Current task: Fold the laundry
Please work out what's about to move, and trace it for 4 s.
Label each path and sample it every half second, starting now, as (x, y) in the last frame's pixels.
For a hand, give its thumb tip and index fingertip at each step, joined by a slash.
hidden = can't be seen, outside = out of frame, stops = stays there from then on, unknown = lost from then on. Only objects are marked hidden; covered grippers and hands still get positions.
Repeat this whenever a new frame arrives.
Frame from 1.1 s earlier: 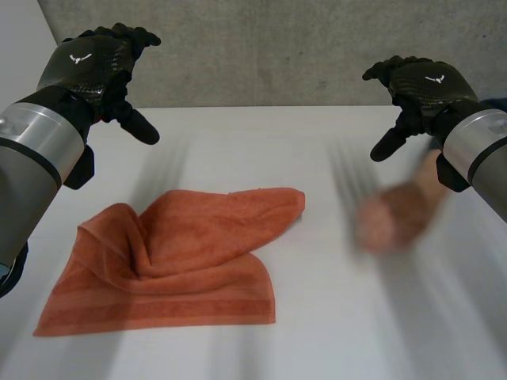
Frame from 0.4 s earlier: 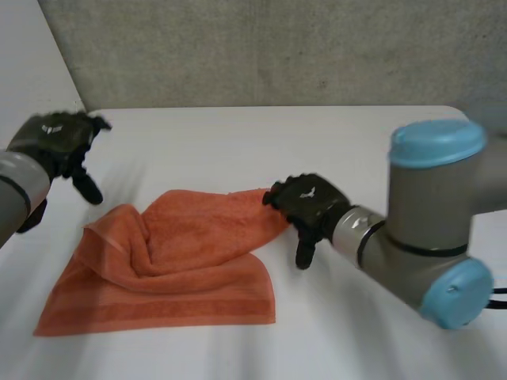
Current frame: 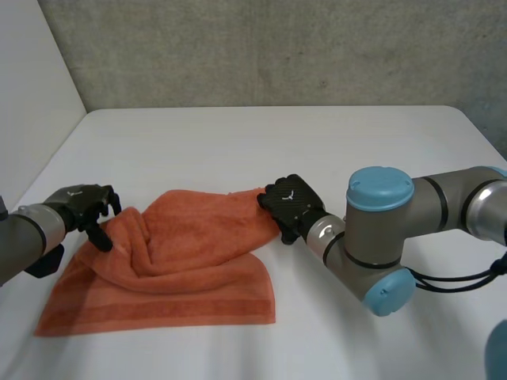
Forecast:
orange towel: (171, 265) (170, 265) (209, 216) (214, 251) (214, 251) (214, 251) (214, 251) (215, 252) (221, 258)
left robot hand: (108, 246)/(119, 213) (108, 235)/(113, 215) (105, 170)/(109, 148) (150, 230)/(154, 209) (151, 231)/(156, 210) (152, 233)/(158, 211) (153, 236)/(160, 214) (157, 248)/(167, 212) (150, 261)/(163, 212)
right robot hand: (286, 241)/(261, 203) (288, 216)/(267, 186) (390, 92)/(383, 74) (367, 161)/(353, 106) (342, 199)/(329, 158) (322, 227)/(310, 198) (321, 216)/(313, 193) (327, 197)/(322, 182) (369, 180)/(365, 169)

